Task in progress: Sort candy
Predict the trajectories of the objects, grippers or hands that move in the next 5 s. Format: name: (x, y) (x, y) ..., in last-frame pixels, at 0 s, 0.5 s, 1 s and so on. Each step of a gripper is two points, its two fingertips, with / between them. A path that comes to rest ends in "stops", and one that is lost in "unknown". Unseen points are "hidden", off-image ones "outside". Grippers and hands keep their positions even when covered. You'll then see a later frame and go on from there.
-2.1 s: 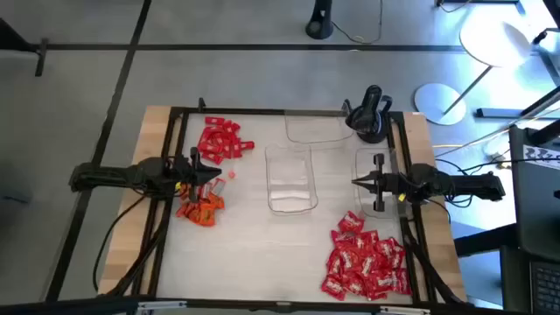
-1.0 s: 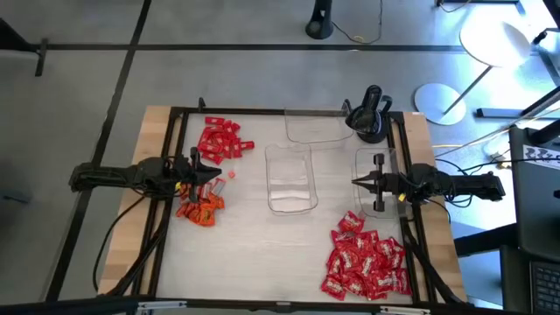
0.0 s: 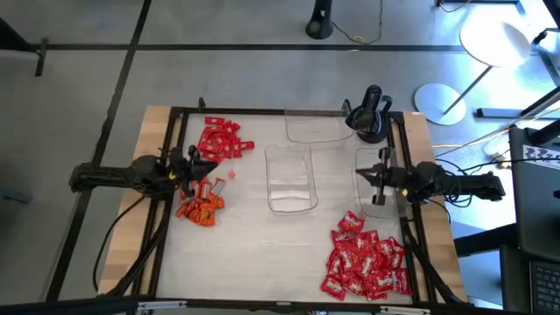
robot's left gripper: (218, 164)/(218, 165) (214, 144)/(214, 144) (230, 137)/(231, 138) (228, 133)/(233, 138) (214, 153)/(228, 161) (214, 169)/(227, 178) (211, 182)/(223, 190) (215, 186)/(223, 192) (218, 187)/(222, 190) (237, 168)/(241, 172) (277, 155)/(280, 159)
robot's right gripper: (356, 168)/(356, 167) (360, 151)/(361, 151) (355, 154)/(355, 154) (353, 158)/(354, 157) (351, 162)/(351, 162) stops

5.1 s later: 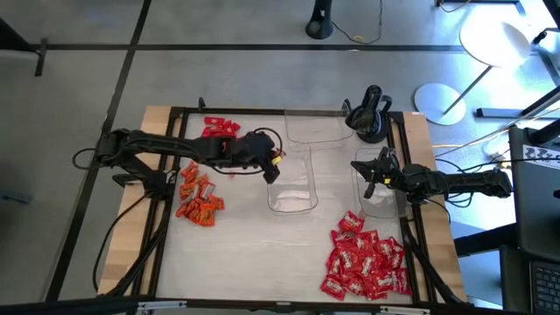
large orange candy packet: (207, 215) (207, 215) (207, 215) (207, 215) (207, 215) (207, 215) (207, 215) (207, 215) (208, 216) (210, 217) (223, 213)
robot's left gripper: (278, 153)/(280, 157) (280, 150)/(283, 153) (277, 146)/(284, 155) (254, 158)/(261, 168) (235, 178)/(242, 188) (218, 187)/(227, 196) (201, 198)/(211, 206) (204, 203)/(213, 211) (207, 205)/(210, 210) (210, 208)/(210, 208) (225, 206)/(225, 206)

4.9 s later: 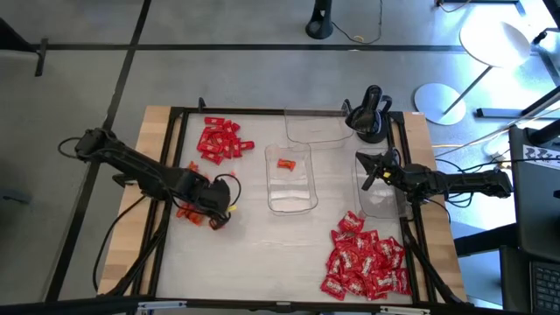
large orange candy packet: (216, 219) (253, 192) (268, 179) (283, 166) (287, 163) (283, 166) stops
robot's left gripper: (221, 208)/(221, 208) (253, 183)/(253, 183) (280, 152)/(280, 152) (287, 155)/(287, 155) (286, 154)/(287, 155) (272, 150)/(278, 158) (227, 170)/(235, 177) (215, 191)/(223, 198) (213, 198)/(222, 205) (212, 200)/(222, 206) (217, 199)/(222, 202)

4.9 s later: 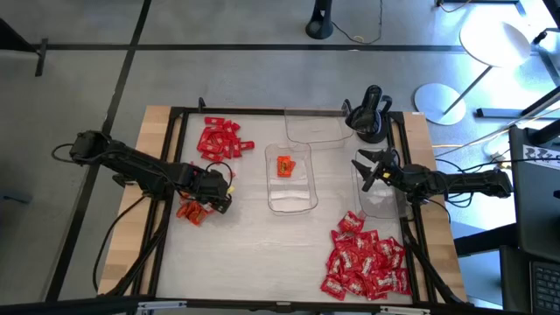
small orange candy: hidden hidden (251, 181) (276, 162) (290, 164) (292, 169) (293, 173) stops
robot's left gripper: (216, 199)/(222, 203) (220, 198)/(222, 199) (249, 180)/(251, 182) (276, 158)/(277, 159) (290, 163)/(291, 165) (287, 158)/(291, 168) (242, 168)/(249, 177) (211, 180)/(220, 186) (203, 182)/(216, 189) (203, 185)/(217, 192) (204, 188)/(217, 194)

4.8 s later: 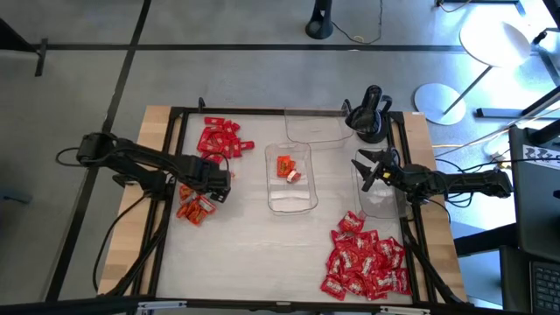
orange and silver candy bar: hidden hidden hidden hidden hidden (283, 172) (290, 173) (277, 187) stops
robot's left gripper: (202, 187)/(215, 193) (204, 188)/(217, 194) (206, 190)/(214, 194) (211, 190)/(216, 193) (251, 176)/(256, 179) (286, 163)/(289, 168) (287, 158)/(292, 166) (278, 168)/(283, 175) (238, 169)/(245, 174) (213, 191)/(222, 195) (203, 197)/(214, 200)

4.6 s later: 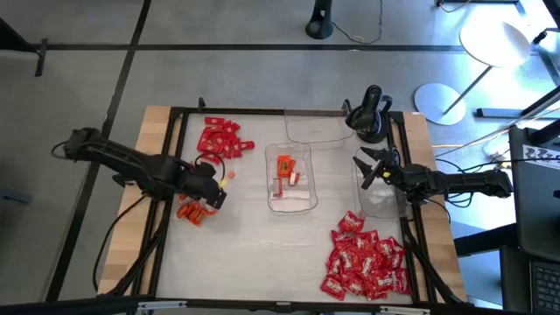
orange and silver candy bar: (210, 205) hidden hidden hidden hidden hidden (263, 170) (279, 170) (286, 172) stops
robot's left gripper: (210, 193)/(220, 197) (204, 197)/(215, 201) (207, 203)/(218, 205) (209, 201)/(219, 204) (212, 201)/(219, 204) (232, 185)/(237, 189) (269, 160)/(274, 165) (280, 155)/(284, 161) (279, 152)/(287, 161) (246, 167)/(255, 176) (216, 193)/(227, 200)

